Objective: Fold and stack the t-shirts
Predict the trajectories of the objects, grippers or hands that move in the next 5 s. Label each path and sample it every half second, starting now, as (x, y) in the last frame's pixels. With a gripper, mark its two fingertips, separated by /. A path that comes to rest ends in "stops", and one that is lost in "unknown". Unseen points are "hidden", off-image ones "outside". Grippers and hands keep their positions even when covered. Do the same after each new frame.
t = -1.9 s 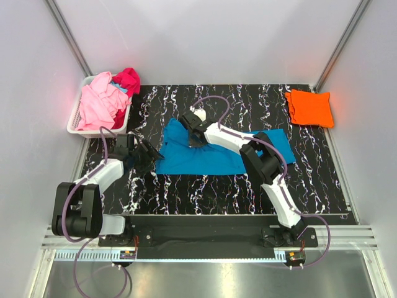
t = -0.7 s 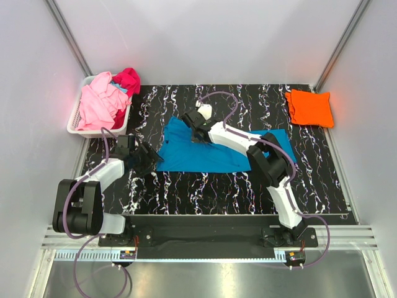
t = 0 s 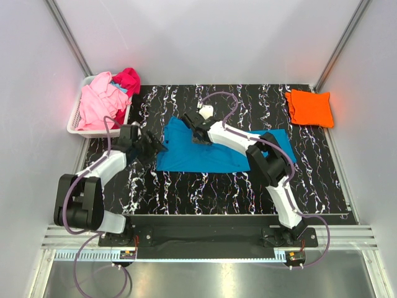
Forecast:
blue t-shirt: (221, 150) (220, 149) (220, 149) (218, 149) (217, 150) (217, 150) (217, 150) (213, 152) (210, 153) (213, 149) (213, 149)
robot's left gripper: (156, 158)/(167, 149) (174, 143)/(186, 135) (170, 144)/(182, 136) (161, 148)/(174, 140) (159, 149)/(172, 142) (161, 142)/(175, 135) (168, 156)/(182, 150) (164, 149)/(177, 141) (165, 132)/(177, 123) (175, 119)/(187, 109) (188, 132)/(204, 125)
robot's right gripper: (199, 140)/(207, 141) (226, 132)/(234, 134) (242, 147)/(248, 149) (245, 145)/(250, 148) (247, 145)/(252, 147) (250, 138)/(257, 140) (251, 143)/(258, 145) (249, 153)/(255, 156) (236, 176)/(240, 178) (215, 175)/(221, 176) (207, 126)/(214, 127)

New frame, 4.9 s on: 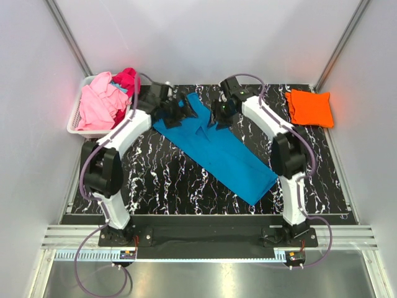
robot's left gripper: (182, 125)/(197, 117) (208, 161)/(224, 157) (238, 181)/(253, 179) (225, 185)/(242, 183) (209, 192)/(226, 191) (198, 198)/(215, 201) (192, 200)/(209, 203) (188, 199)/(206, 201) (182, 193)/(201, 190) (188, 197)/(204, 191) (194, 197)/(207, 190)
robot's right gripper: (208, 128)/(216, 129) (196, 120)/(200, 120) (196, 127)/(199, 128) (198, 125)/(203, 126) (210, 112)/(215, 114) (210, 108)/(213, 110) (219, 107)/(222, 108) (220, 107)/(227, 108) (244, 107)/(253, 109) (246, 166)/(253, 168) (239, 201)/(246, 203)

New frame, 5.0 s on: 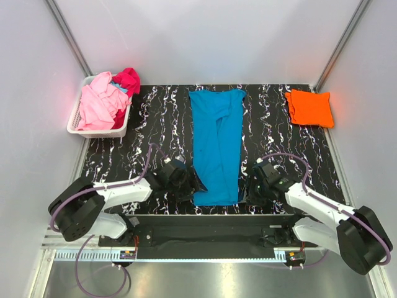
robot's left gripper: (194, 197)/(207, 190) (198, 200)/(206, 195) (202, 199)/(210, 194) (203, 199)/(210, 194) (203, 199)/(211, 194) (204, 200)/(209, 196) (206, 200)/(206, 200) (202, 205)/(202, 205) (201, 204)/(201, 204) (200, 204)/(200, 204) (202, 186)/(202, 186)
robot's right gripper: (239, 201)/(246, 203) (234, 199)/(240, 202) (236, 194)/(242, 197) (240, 194)/(245, 196) (239, 200)/(244, 202) (232, 197)/(236, 199) (239, 201)/(239, 201) (240, 204)/(240, 204) (240, 205)/(240, 205) (240, 202)/(240, 202) (239, 182)/(239, 182)

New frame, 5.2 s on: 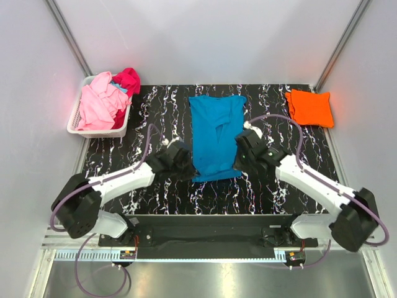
blue t-shirt: (216, 137) (216, 133) (215, 129) (215, 129) (215, 129) (215, 129) (208, 141) (206, 157) (205, 163) stops
robot's left gripper: (198, 174)/(198, 174) (204, 142)/(204, 142) (196, 137)/(202, 134) (193, 128)/(200, 124) (193, 143)/(201, 140) (195, 151)/(202, 149) (192, 171)/(199, 169) (188, 186)/(196, 183) (177, 191)/(186, 189) (185, 184)/(193, 181) (183, 180)/(191, 177)
robot's right gripper: (235, 166)/(235, 166) (237, 140)/(237, 140) (235, 127)/(244, 128) (241, 123)/(249, 125) (229, 134)/(234, 135) (219, 154)/(223, 154) (220, 162)/(224, 163) (227, 192)/(231, 192) (225, 182)/(229, 182) (221, 186)/(225, 186) (218, 179)/(221, 179)

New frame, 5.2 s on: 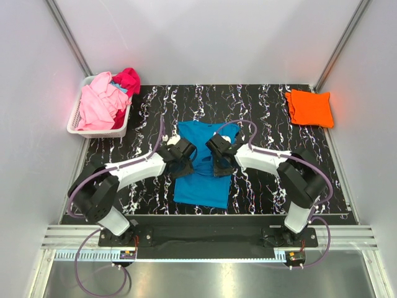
robot's left gripper: (183, 175)/(191, 172) (184, 164)/(191, 161) (181, 150)/(189, 148) (160, 181)/(173, 172) (171, 192)/(182, 183) (175, 195)/(184, 186) (176, 197)/(180, 194) (177, 196)/(177, 196) (178, 197)/(178, 197) (173, 182)/(173, 182) (175, 168)/(175, 168)
robot's right gripper: (217, 176)/(219, 176) (219, 160)/(221, 160) (229, 152)/(231, 152) (238, 175)/(247, 176) (229, 197)/(236, 200) (224, 201)/(229, 204) (223, 204)/(224, 205) (226, 205)/(226, 205) (229, 200)/(229, 200) (230, 186)/(230, 186) (231, 174)/(231, 174)

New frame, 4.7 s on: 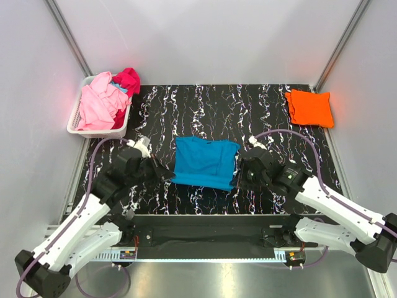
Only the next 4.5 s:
blue t-shirt: (205, 163) (206, 160) (207, 157) (208, 154) (208, 150) stops
robot's left gripper: (174, 174)/(174, 174) (176, 162)/(176, 162) (187, 144)/(187, 144) (182, 142)/(182, 142) (169, 139)/(177, 136) (186, 138)/(193, 137) (193, 143)/(197, 142) (185, 132)/(188, 131) (178, 136)/(181, 135) (181, 147)/(186, 146)
robot's right gripper: (232, 183)/(232, 183) (230, 164)/(230, 164) (237, 145)/(237, 145) (227, 131)/(227, 131) (230, 125)/(237, 125) (230, 130)/(234, 131) (223, 132)/(225, 132) (217, 124)/(218, 124) (220, 121)/(222, 121) (226, 145)/(228, 145)

